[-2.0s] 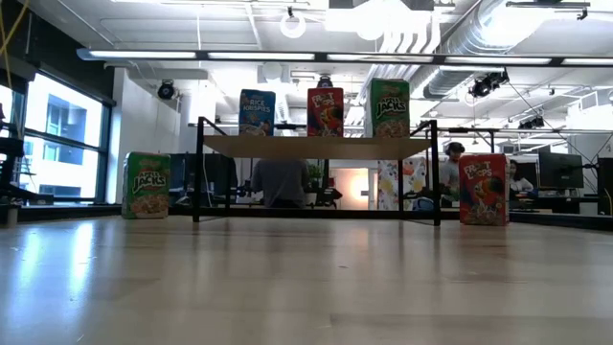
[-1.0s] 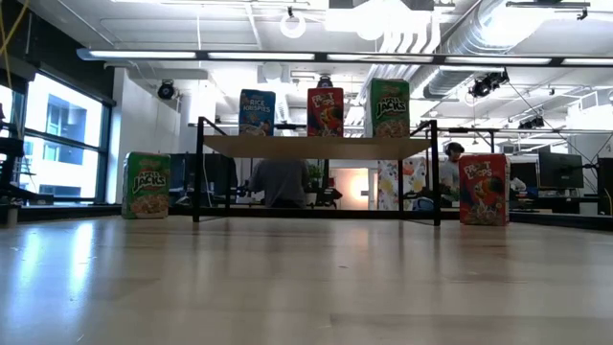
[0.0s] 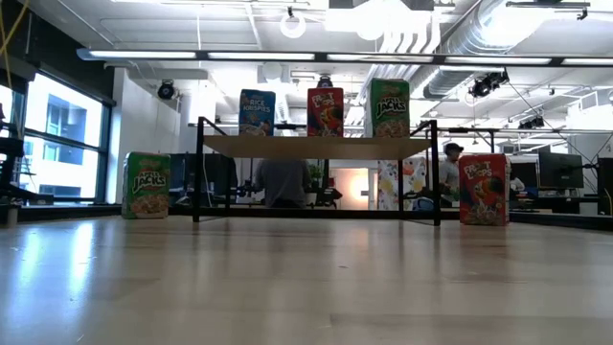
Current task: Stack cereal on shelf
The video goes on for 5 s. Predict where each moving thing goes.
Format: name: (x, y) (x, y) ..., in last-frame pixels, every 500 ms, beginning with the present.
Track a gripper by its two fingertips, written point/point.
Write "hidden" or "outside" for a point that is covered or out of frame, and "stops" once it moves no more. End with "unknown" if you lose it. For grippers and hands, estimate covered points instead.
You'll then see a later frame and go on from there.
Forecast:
blue Rice Krispies box: hidden hidden hidden hidden (557, 46) (421, 49) (372, 50) (341, 45) (334, 35) (328, 26) (320, 20)
robot's left gripper: outside outside outside outside outside outside outside outside outside outside (304, 1)/outside
robot's right gripper: outside outside outside outside outside/(553, 6) (432, 11)/(430, 29) (383, 26)/(385, 39) (356, 24)/(359, 35) (350, 16)/(351, 25) (346, 6)/(346, 15) (338, 1)/(337, 10)

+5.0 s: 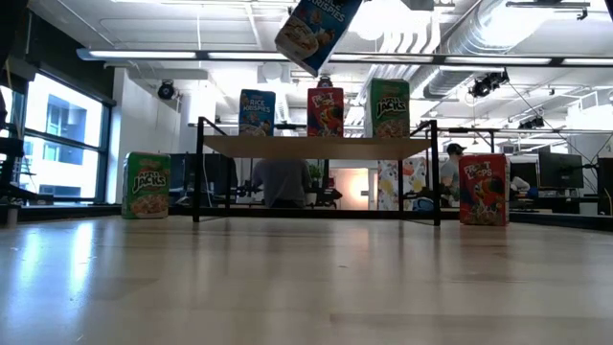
blue Rice Krispies box: (320, 20) (313, 16) (306, 12) (306, 11) (307, 10) (295, 7) (270, 4) (266, 10) (269, 27) (261, 54) (252, 81)
robot's left gripper: (304, 1)/outside (303, 1)/outside (304, 1)/outside outside outside outside outside outside (260, 31)/(264, 22) (256, 65)/(259, 56) (245, 74)/(246, 66)
robot's right gripper: (338, 1)/(337, 10) outside/(330, 2) outside outside outside outside outside outside outside outside outside

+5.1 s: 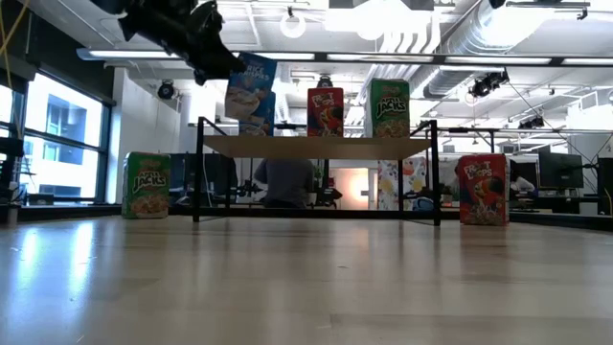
blue Rice Krispies box: (250, 86) (255, 98) (253, 103) (252, 106) stops
robot's left gripper: (243, 77)/(244, 69) (249, 93)/(249, 87) (245, 94)/(246, 90) (246, 93)/(246, 89) (248, 97)/(249, 93) (246, 100)/(247, 95) (244, 103)/(245, 97) (239, 99)/(242, 92) (235, 99)/(238, 94) (218, 88)/(222, 81) (176, 68)/(182, 51)

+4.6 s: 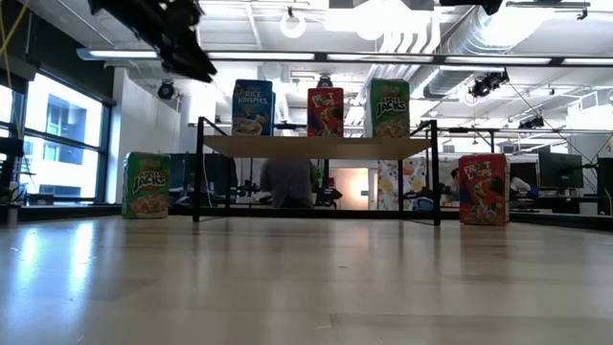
red Froot Loops box: hidden hidden hidden hidden hidden hidden hidden hidden hidden (65, 84) (151, 111)
robot's left gripper: (211, 80)/(216, 72) (167, 66)/(174, 47) (134, 49)/(153, 21) (56, 17)/outside outside outside outside outside outside (67, 65)/(77, 39) (175, 101)/(177, 85)

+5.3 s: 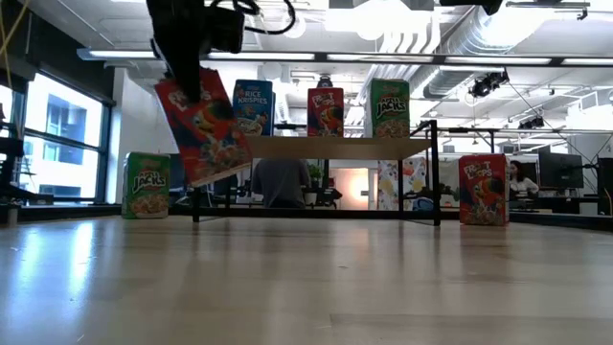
red Froot Loops box: (203, 127) (202, 153) (220, 157) (234, 164) (241, 168) (244, 176) (250, 180) stops
robot's left gripper: (199, 114)/(197, 103) (202, 137)/(196, 136) (221, 138)/(214, 134) (237, 147)/(230, 144) (244, 149)/(236, 146) (244, 154)/(236, 151) (252, 155)/(240, 150) (250, 115)/(238, 106) (247, 47)/(245, 28) (222, 10)/outside outside

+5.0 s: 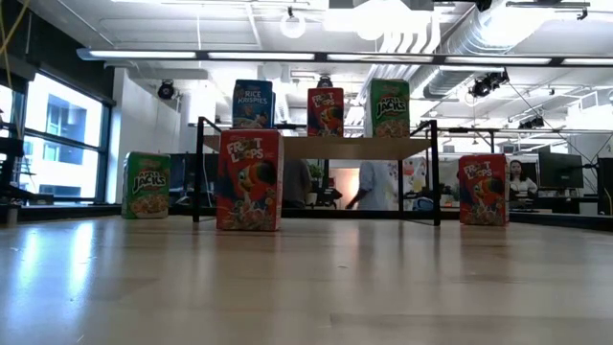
red Froot Loops box: (250, 180) (250, 180) (250, 180) (250, 180) (250, 180) (250, 180) (250, 180) (250, 180) (250, 180) (251, 163) (252, 119)
robot's right gripper: outside outside outside outside outside/(299, 3) (268, 43)/(274, 63) (256, 96)/(264, 110) (260, 119)/(269, 130) (258, 136)/(267, 146) (259, 137)/(266, 144) (240, 88)/(247, 98)

